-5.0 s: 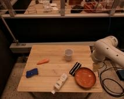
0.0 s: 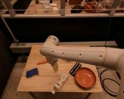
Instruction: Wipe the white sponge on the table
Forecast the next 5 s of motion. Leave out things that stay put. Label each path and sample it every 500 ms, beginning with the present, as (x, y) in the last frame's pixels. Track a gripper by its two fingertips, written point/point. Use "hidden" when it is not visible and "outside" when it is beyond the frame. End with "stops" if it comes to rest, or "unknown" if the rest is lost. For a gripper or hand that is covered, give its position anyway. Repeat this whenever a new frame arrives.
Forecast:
robot's right gripper: (57, 71)/(49, 59) (53, 71)/(44, 59) (49, 71)/(40, 60) (45, 73)/(36, 63) (43, 73)/(34, 64) (41, 74)/(33, 65) (41, 74)/(32, 65) (43, 74)/(35, 66) (43, 74)/(35, 66) (43, 74)/(35, 66) (44, 73)/(38, 68)

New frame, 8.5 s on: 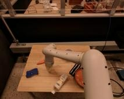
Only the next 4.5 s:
blue sponge: (32, 73) (32, 73) (32, 73) (32, 73) (32, 73) (32, 73) (32, 73) (32, 74) (35, 74) (37, 73)
robot's right gripper: (49, 71)/(48, 70) (48, 70)/(41, 64) (43, 68)/(34, 61) (39, 69)/(30, 62) (37, 72)/(28, 66) (37, 74)/(29, 68) (37, 74)/(30, 70) (35, 73)/(33, 72) (39, 72)/(38, 71) (41, 72)/(40, 71)

